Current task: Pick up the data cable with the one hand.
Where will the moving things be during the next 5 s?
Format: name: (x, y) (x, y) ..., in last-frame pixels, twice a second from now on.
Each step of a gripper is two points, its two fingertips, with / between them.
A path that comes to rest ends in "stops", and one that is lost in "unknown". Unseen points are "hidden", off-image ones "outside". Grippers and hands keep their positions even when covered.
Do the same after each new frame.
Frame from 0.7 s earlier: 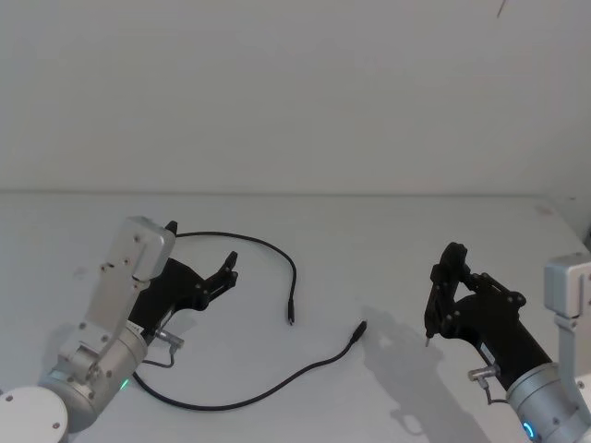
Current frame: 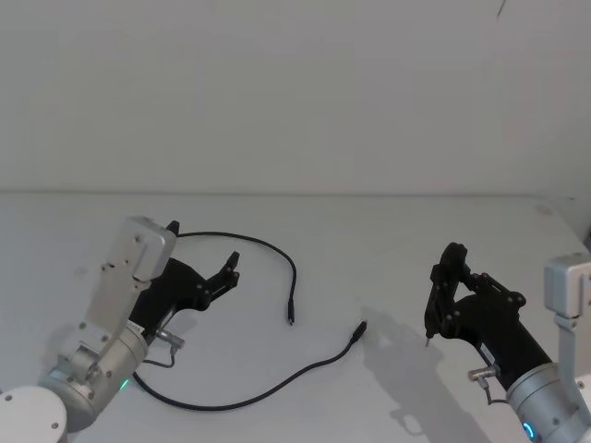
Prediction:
black data cable: (212, 318) (212, 321) (212, 323) (212, 323) (212, 323) (212, 323) (212, 323) (215, 317) (217, 311) (219, 304) (221, 297)
robot's left gripper: (179, 225)/(237, 257) (205, 227)/(258, 267) (248, 276)/(291, 326) (271, 320)/(308, 376) (283, 336)/(320, 388) (304, 347)/(327, 375) (314, 357)/(320, 364) (316, 359)/(317, 361) (321, 326)/(322, 328) (320, 299)/(322, 301) (318, 295)/(320, 297)
robot's right gripper: (438, 270)/(456, 265) (438, 270)/(456, 265) (438, 270)/(456, 265) (438, 270)/(456, 265) (438, 270)/(456, 265) (438, 270)/(456, 265) (438, 270)/(456, 265) (438, 270)/(456, 265) (438, 270)/(456, 265) (438, 270)/(456, 265) (436, 233)/(454, 228)

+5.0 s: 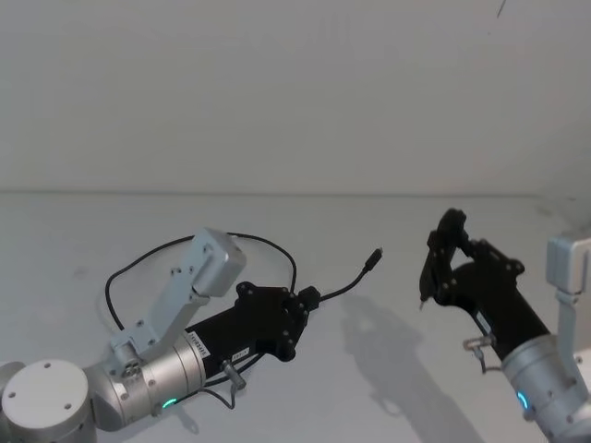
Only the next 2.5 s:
robot's right gripper: (436, 233)/(454, 228) (411, 176)/(430, 171) (400, 163)/(419, 158) (396, 165)/(415, 160) (403, 165)/(422, 160) (397, 171)/(416, 166)

